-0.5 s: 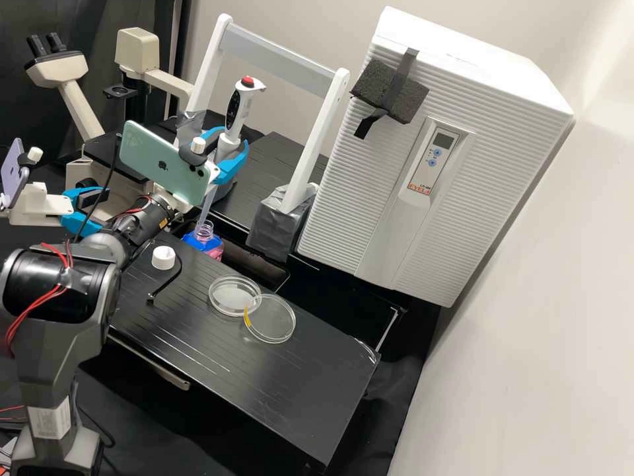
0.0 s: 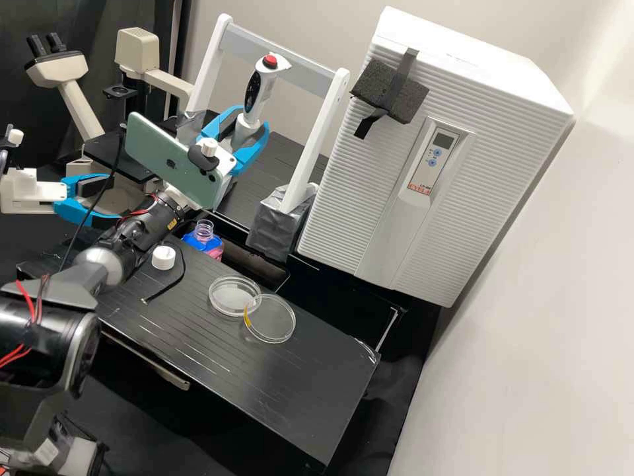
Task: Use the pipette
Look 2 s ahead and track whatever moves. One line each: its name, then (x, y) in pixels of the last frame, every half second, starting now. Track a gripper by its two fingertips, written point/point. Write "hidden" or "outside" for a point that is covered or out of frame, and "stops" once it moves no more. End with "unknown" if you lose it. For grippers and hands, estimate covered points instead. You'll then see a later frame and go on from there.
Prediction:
white pipette with red button: (250, 117) (263, 149) (287, 191) (291, 195) (292, 196)
robot's left gripper: (101, 218)/(102, 180) (97, 225)/(104, 186) (97, 234)/(107, 193) (98, 238)/(109, 197) (97, 240)/(109, 199)
robot's right gripper: (263, 128)/(244, 113) (279, 160)/(259, 146) (300, 204)/(281, 189) (303, 207)/(284, 191) (304, 208)/(285, 191)

